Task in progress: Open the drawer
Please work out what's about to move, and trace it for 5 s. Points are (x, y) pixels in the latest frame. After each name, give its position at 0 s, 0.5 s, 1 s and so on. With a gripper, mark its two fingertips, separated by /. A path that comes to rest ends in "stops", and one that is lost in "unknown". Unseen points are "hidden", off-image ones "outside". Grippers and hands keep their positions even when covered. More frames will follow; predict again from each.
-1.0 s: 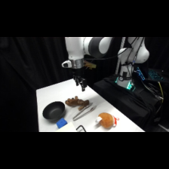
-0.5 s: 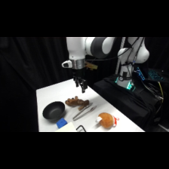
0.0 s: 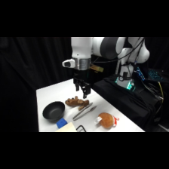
wooden drawer with red front and black handle: (76, 131) (76, 131) (76, 131) (76, 131) (76, 131) (76, 131) (76, 131) (76, 131) (78, 130) (83, 127) (86, 126)
black robot gripper: (77, 91)/(84, 98) (74, 98)/(82, 108) (74, 107)/(81, 119) (74, 114)/(81, 126) (74, 118)/(81, 130) (76, 121)/(83, 134) (76, 122)/(83, 134) (76, 123)/(83, 134) (78, 119)/(85, 131) (83, 116)/(91, 127) (87, 113)/(95, 123)

